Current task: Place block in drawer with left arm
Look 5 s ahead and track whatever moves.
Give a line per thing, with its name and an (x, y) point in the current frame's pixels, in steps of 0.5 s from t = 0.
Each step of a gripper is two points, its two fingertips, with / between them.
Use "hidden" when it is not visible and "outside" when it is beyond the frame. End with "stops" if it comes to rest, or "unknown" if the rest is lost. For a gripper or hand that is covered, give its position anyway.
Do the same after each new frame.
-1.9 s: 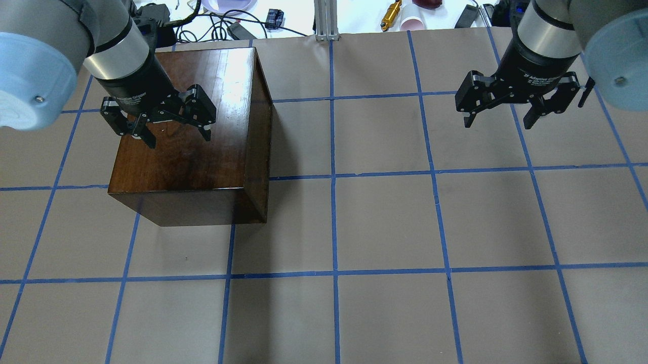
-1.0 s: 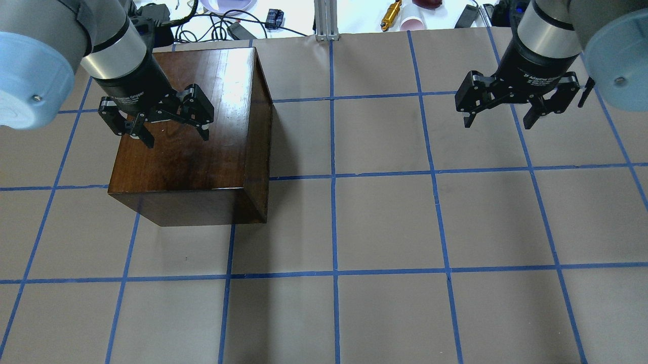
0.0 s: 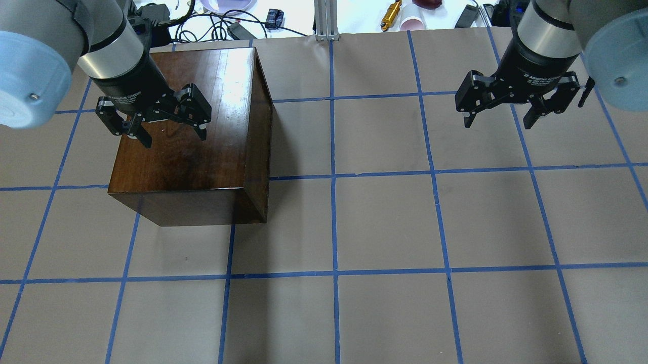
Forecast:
robot's left gripper: (152, 145)/(203, 138) (152, 145)/(203, 138) (142, 141)/(193, 133) (94, 130)/(142, 121) (53, 127)/(99, 117) (30, 125)/(71, 117) (44, 129)/(78, 122) (72, 133)/(100, 125) (91, 136)/(116, 126) (103, 137)/(126, 128) (108, 139)/(130, 131)

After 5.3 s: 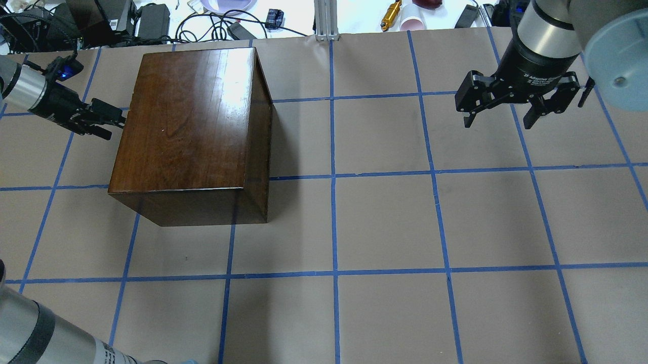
wooden drawer: hidden hidden hidden hidden (146, 131) (143, 131) (140, 132) (135, 132) (132, 132) (128, 133) (125, 133)
robot's left gripper: (112, 138)/(134, 131) (115, 139)/(138, 132) (114, 140)/(136, 134) (109, 141)/(132, 135) (105, 140)/(129, 135) (101, 137)/(125, 134) (96, 135)/(120, 133) (91, 131)/(115, 130) (88, 131)/(112, 130) (81, 128)/(106, 128) (80, 127)/(104, 128)

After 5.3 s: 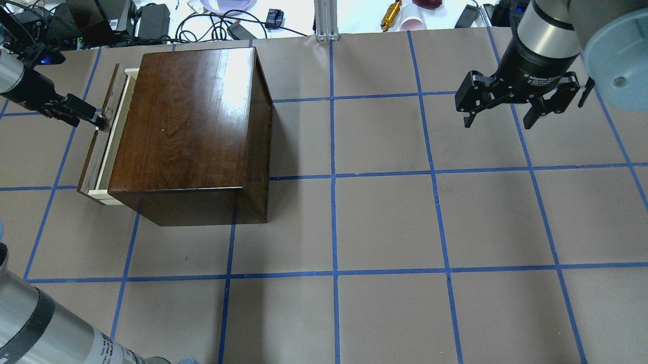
wooden drawer: (124, 133) (118, 134) (113, 135) stops
robot's left gripper: (79, 125)/(103, 127) (70, 125)/(95, 127) (65, 124)/(90, 127) (61, 121)/(86, 124) (60, 121)/(84, 125) (51, 122)/(76, 126) (23, 120)/(49, 124) outside outside outside outside

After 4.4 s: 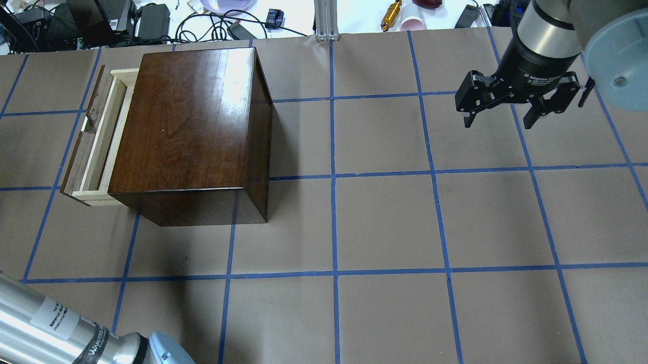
yellow block: hidden hidden hidden hidden hidden hidden hidden (26, 87) (58, 96) (89, 105) (104, 113)
robot's left gripper: outside outside outside outside outside outside outside (16, 85)/(39, 82) (72, 93)/(94, 90) (92, 105)/(112, 102) (98, 114)/(118, 112)

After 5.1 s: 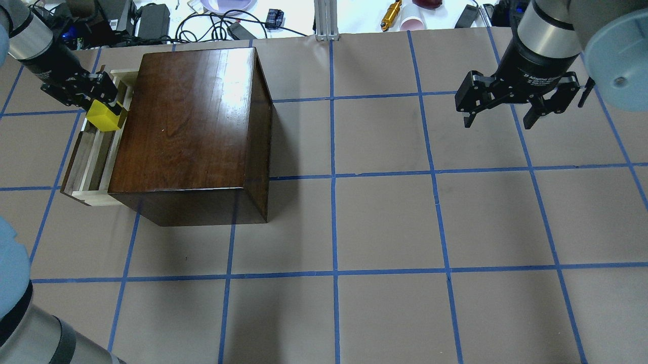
yellow block: (105, 115) (107, 118) (108, 121) (110, 124) stops
robot's left gripper: (99, 115)/(119, 113) (101, 117)/(120, 115) (103, 121)/(123, 119) (90, 117)/(124, 114) (80, 109)/(116, 105) (71, 97)/(111, 92) (97, 84)/(141, 81) (145, 89)/(191, 84) (152, 105)/(200, 99) (151, 119)/(200, 114) (148, 120)/(198, 115)

